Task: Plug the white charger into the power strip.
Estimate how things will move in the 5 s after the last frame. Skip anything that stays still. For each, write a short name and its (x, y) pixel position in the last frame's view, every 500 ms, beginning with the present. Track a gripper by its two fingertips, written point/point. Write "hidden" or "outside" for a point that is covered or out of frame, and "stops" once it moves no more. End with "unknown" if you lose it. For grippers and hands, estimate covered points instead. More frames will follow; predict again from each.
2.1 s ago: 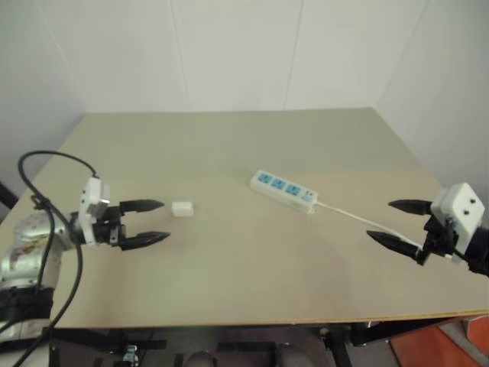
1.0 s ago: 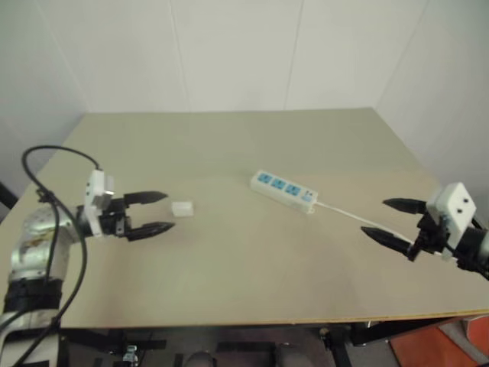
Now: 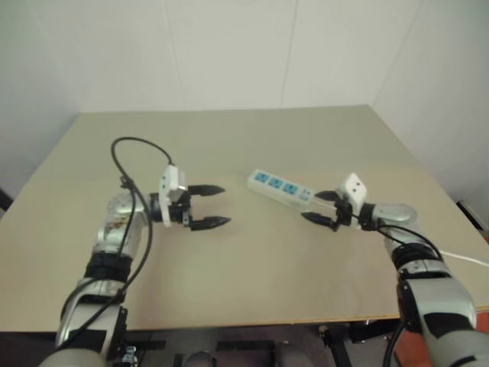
white power strip with blue sockets: (281, 190) (277, 190) (272, 196) (268, 209) (264, 228) stops
left gripper: (225, 190)/(231, 219) (225, 196)/(231, 226) (225, 195)/(232, 225) (225, 196)/(232, 226) (225, 195)/(232, 224) (225, 196)/(231, 225) (224, 196)/(230, 226) (224, 197)/(230, 226) (223, 197)/(230, 226) (223, 197)/(230, 226) (205, 193)/(212, 217)
right gripper: (314, 195)/(301, 214) (312, 190)/(296, 208) (300, 192)/(288, 210) (294, 202)/(286, 223) (290, 216)/(284, 243) (293, 214)/(285, 239) (294, 221)/(285, 245) (293, 221)/(283, 244) (291, 221)/(281, 244) stops

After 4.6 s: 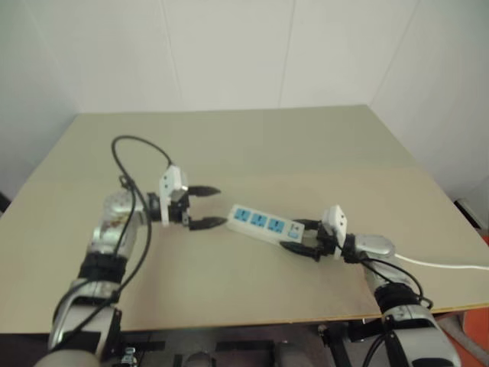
white charger: hidden hidden (173, 210) (173, 210) (173, 210) (191, 197) (221, 175) (232, 176) (237, 204) (245, 228) (251, 235)
white power strip with blue sockets: (264, 226) (263, 225) (261, 224) (260, 223) (259, 222) (258, 223) (258, 225) (249, 238) (243, 246) stops
left gripper: (222, 191)/(228, 219) (200, 193)/(208, 216) (179, 195)/(187, 212) (174, 200)/(181, 219) (176, 205)/(180, 223) (196, 191)/(200, 206) (228, 165)/(231, 180) (236, 163)/(241, 175) (241, 190)/(245, 202) (250, 215)/(254, 228) (257, 222)/(260, 235)
right gripper: (290, 222)/(279, 243) (289, 220)/(277, 241) (288, 218)/(275, 240) (286, 217)/(274, 238) (285, 216)/(273, 238) (284, 217)/(272, 239) (283, 219)/(272, 242) (275, 227)/(267, 254) (269, 232)/(263, 260) stops

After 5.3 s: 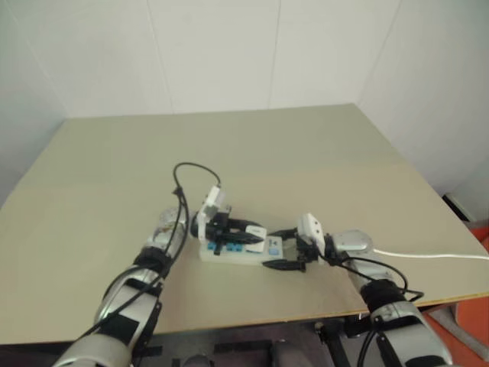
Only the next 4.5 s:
white charger: (255, 239) (256, 241) (256, 242) (254, 244) (254, 245) (254, 245) (254, 245) (263, 245) stops
white power strip with blue sockets: (241, 249) (241, 249) (241, 249) (241, 250) (240, 251) (240, 251) (240, 251) (248, 250) stops
left gripper: (261, 226)/(264, 240) (262, 229)/(265, 242) (262, 230)/(265, 243) (260, 232)/(263, 245) (259, 233)/(262, 247) (254, 223)/(254, 255) (224, 147)/(228, 171) (203, 141)/(210, 161) (159, 179)/(164, 210) (166, 188)/(170, 219)
right gripper: (267, 235)/(261, 263) (267, 235)/(261, 264) (267, 235)/(261, 264) (267, 235)/(261, 264) (267, 236)/(260, 265) (267, 236)/(260, 265) (267, 237)/(261, 271) (287, 226)/(287, 258) (352, 227)/(356, 265) (362, 232)/(364, 271)

